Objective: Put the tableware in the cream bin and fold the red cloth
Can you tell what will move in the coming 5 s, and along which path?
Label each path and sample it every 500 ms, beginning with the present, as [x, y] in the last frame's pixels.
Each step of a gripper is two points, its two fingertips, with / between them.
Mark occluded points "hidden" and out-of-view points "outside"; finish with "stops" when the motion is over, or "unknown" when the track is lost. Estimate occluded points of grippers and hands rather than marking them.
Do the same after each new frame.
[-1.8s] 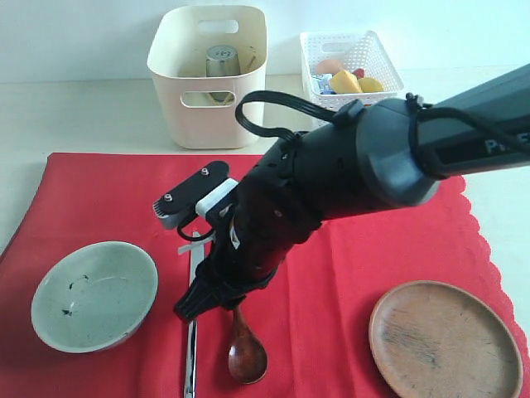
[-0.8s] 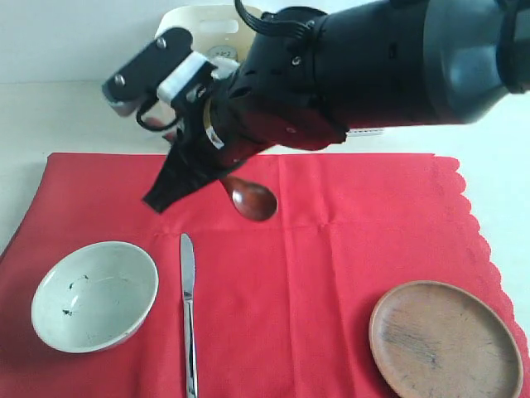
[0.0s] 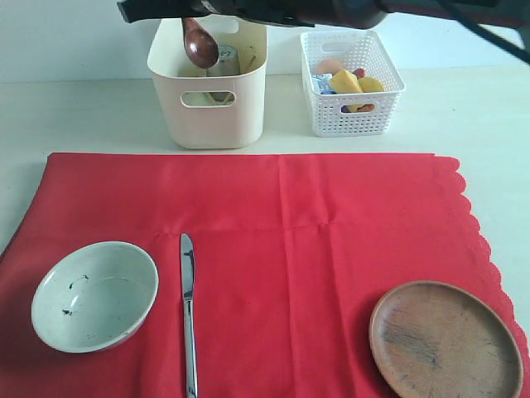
brown wooden spoon: [192, 27] [190, 41] hidden hidden hidden hidden hidden hidden hidden hidden hidden
robot's right gripper: outside outside outside outside [169, 20]/[169, 20] [120, 47]/[120, 47] [123, 65]/[123, 65] [132, 105]/[133, 104] [122, 207]/[132, 198] [107, 268]/[138, 231] [120, 271]/[140, 245]

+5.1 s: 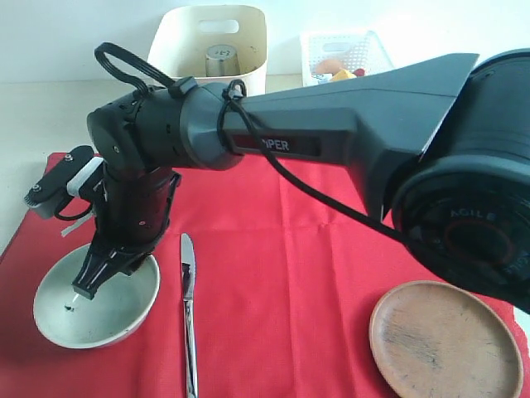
white ceramic bowl: [97, 294] [87, 279] [104, 222] [137, 145] [149, 81] [165, 35] [196, 61] [227, 86] [225, 81] [225, 81] hidden
robot's right gripper: [123, 268]/[138, 249] [123, 251]/[126, 248] [127, 174]/[130, 171] [163, 138]/[166, 136] [150, 88]/[153, 86] [208, 17]/[212, 17] outside [231, 8]/[268, 8] [258, 54]/[289, 50] [228, 92]/[228, 92] [191, 230]/[192, 230]

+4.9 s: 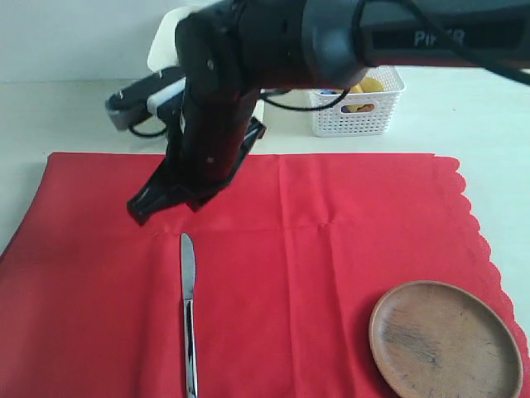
silver table knife: [189, 318] [189, 318] [189, 318] [186, 316] [185, 249] [203, 161] [218, 75] [168, 40] [186, 32] [189, 79] [195, 210]
robot's right gripper: [193, 205]/[193, 205] [165, 288]/[171, 283] [153, 299]/[186, 270] [175, 318]/[195, 300] [174, 250]/[183, 241] [190, 131]/[199, 123] [202, 68]/[212, 62] outside outside outside outside/[212, 1]

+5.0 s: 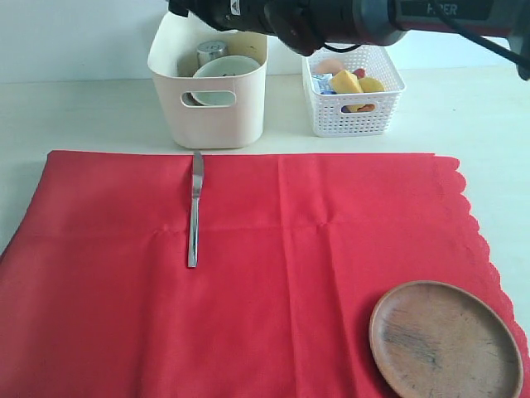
silver table knife: [195, 210] [195, 210] [192, 201] [178, 159] [149, 64] [173, 35] [186, 73] [183, 246] [180, 255] stops
robot's right gripper: outside/[212, 1] [186, 95]/[232, 83] [177, 211]/[218, 195] [183, 179]/[190, 177] [126, 31]/[135, 27] outside outside outside [172, 229]/[171, 179] [190, 280]/[173, 232] [194, 257]/[183, 238]

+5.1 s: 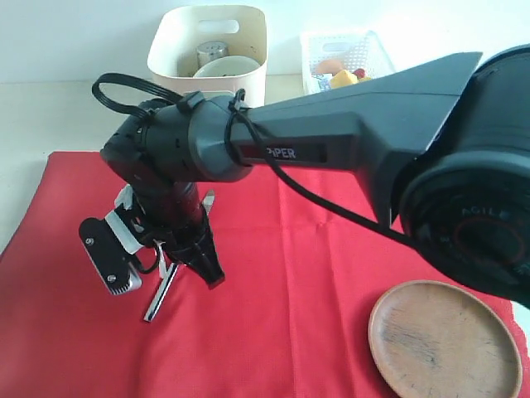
robot's right gripper: [192, 255]/[182, 240] [180, 258]/[168, 246] [180, 259]/[174, 255] [148, 188]/[148, 188] [189, 269]/[168, 245] [178, 276]/[158, 255] [172, 264]/[171, 264] [169, 262]/[169, 262] [169, 257]/[169, 257] [173, 262]/[161, 245] [180, 263]/[172, 251]

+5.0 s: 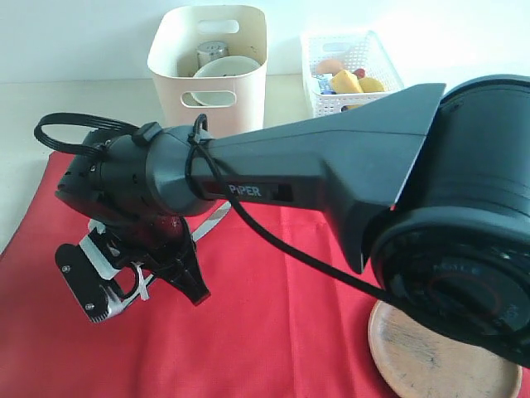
silver table knife: [172, 258] [174, 260] [174, 257] [174, 253] [175, 254] [175, 254] [177, 256] [180, 258] [183, 260] [183, 260] [187, 267]
robot's right gripper: [180, 263]/[172, 251] [182, 261]/[182, 260] [175, 259]/[175, 259] [175, 255]/[174, 254] [162, 272]/[151, 249] [159, 277]/[153, 259] [163, 277]/[159, 269] [132, 230]/[132, 230] [155, 267]/[155, 263] [168, 283]/[162, 257] [179, 283]/[177, 275]

